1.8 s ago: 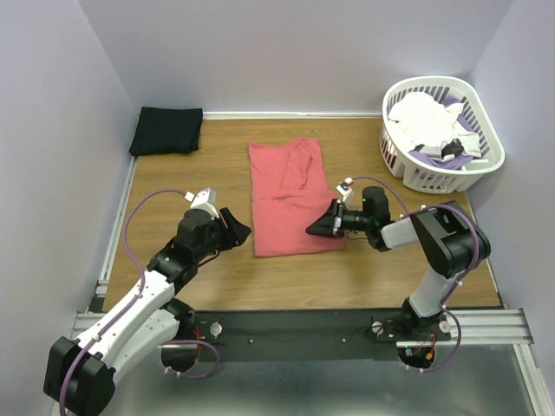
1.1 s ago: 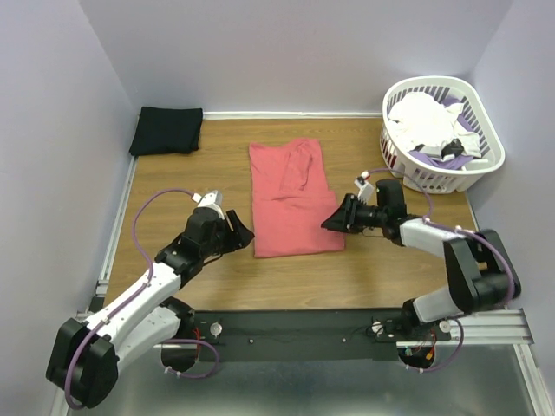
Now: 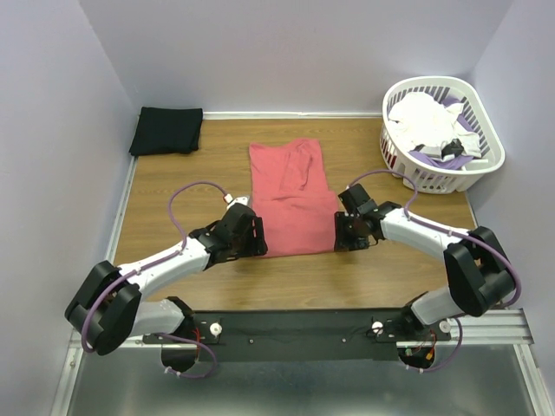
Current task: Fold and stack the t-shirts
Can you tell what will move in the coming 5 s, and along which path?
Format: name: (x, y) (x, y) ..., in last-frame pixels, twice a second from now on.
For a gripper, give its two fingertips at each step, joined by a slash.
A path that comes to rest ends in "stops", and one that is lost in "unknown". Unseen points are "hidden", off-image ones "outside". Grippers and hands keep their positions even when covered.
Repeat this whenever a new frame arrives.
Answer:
red t-shirt: (292, 200) (292, 200) (292, 200) (291, 199) (290, 198) (291, 198) (293, 214) (299, 230) (301, 219) (300, 210) (299, 205)
robot's left gripper: (247, 249)/(267, 248) (247, 250)/(267, 249) (246, 251)/(266, 251) (248, 252)/(263, 251) (246, 249)/(258, 249) (258, 246)/(259, 246) (259, 266)/(259, 266) (259, 275)/(259, 275) (258, 223)/(258, 223) (254, 195)/(254, 195) (258, 186)/(258, 186)
robot's right gripper: (335, 248)/(349, 248) (336, 247)/(347, 247) (336, 247)/(336, 247) (331, 247)/(331, 247) (331, 247)/(331, 247) (331, 247)/(331, 247) (331, 265)/(331, 265) (347, 274)/(347, 274) (355, 224)/(355, 224) (347, 196)/(347, 196) (344, 191)/(344, 191)

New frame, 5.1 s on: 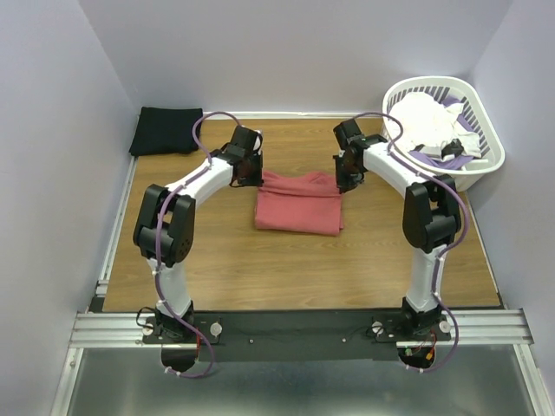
robot's left gripper: (259, 183)/(259, 183) (244, 186)/(260, 184) (261, 193)/(274, 193) (263, 172)/(271, 170) (252, 169)/(266, 166) (256, 203)/(263, 201) (244, 205)/(253, 202) (202, 167)/(220, 164) (191, 179)/(211, 175) (179, 182)/(205, 176) (169, 184)/(197, 175)
robot's right gripper: (343, 192)/(343, 192) (340, 191)/(348, 191) (335, 190)/(336, 189) (326, 180)/(326, 180) (322, 176)/(329, 177) (308, 212)/(312, 214) (311, 215)/(314, 216) (269, 217)/(271, 218) (270, 212)/(273, 214) (253, 211)/(265, 206) (261, 224)/(272, 215)

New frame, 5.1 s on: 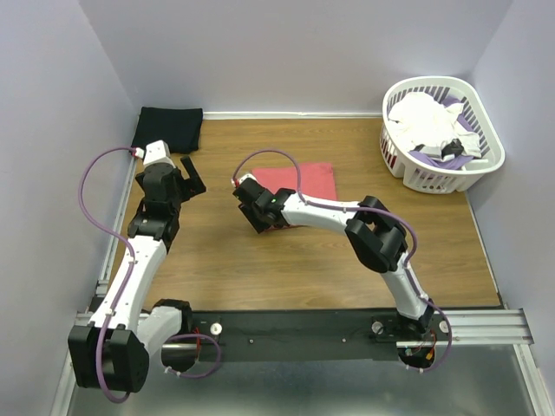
red t-shirt: (295, 196) (295, 196) (294, 196) (294, 197) (294, 197) (293, 196) (292, 196) (280, 188) (252, 166) (215, 139) (191, 121)
robot's left gripper: (168, 185)/(196, 175) (169, 186)/(196, 176) (170, 185)/(197, 176) (179, 188)/(205, 180) (214, 204)/(233, 194) (245, 206)/(261, 194) (261, 203)/(269, 196) (259, 192)/(259, 192) (224, 158)/(224, 158) (185, 123)/(185, 123) (166, 97)/(166, 97)
robot's right gripper: (260, 225)/(271, 216) (255, 225)/(267, 216) (253, 231)/(266, 219) (263, 223)/(263, 223) (266, 220)/(266, 220) (267, 219)/(267, 219) (263, 218)/(263, 218) (259, 220)/(269, 215) (290, 223)/(315, 214) (304, 226)/(330, 219) (303, 217)/(330, 209)

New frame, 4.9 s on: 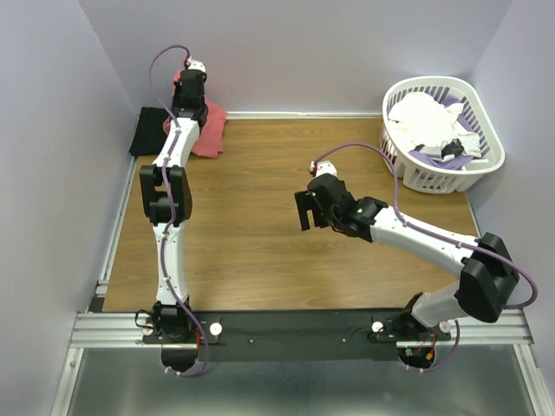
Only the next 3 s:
red t-shirt: (196, 123) (168, 110) (172, 120) (169, 127) stops
robot's left gripper: (171, 103)/(171, 103) (141, 95)/(141, 95) (144, 113)/(144, 113) (126, 112)/(143, 114) (138, 99)/(164, 96) (173, 107)/(205, 104) (106, 199)/(140, 183)
robot's right gripper: (302, 218)/(329, 210) (305, 219)/(331, 210) (306, 222)/(332, 213) (307, 225)/(332, 214) (314, 214)/(342, 208) (352, 191)/(385, 194) (402, 195)/(435, 206)

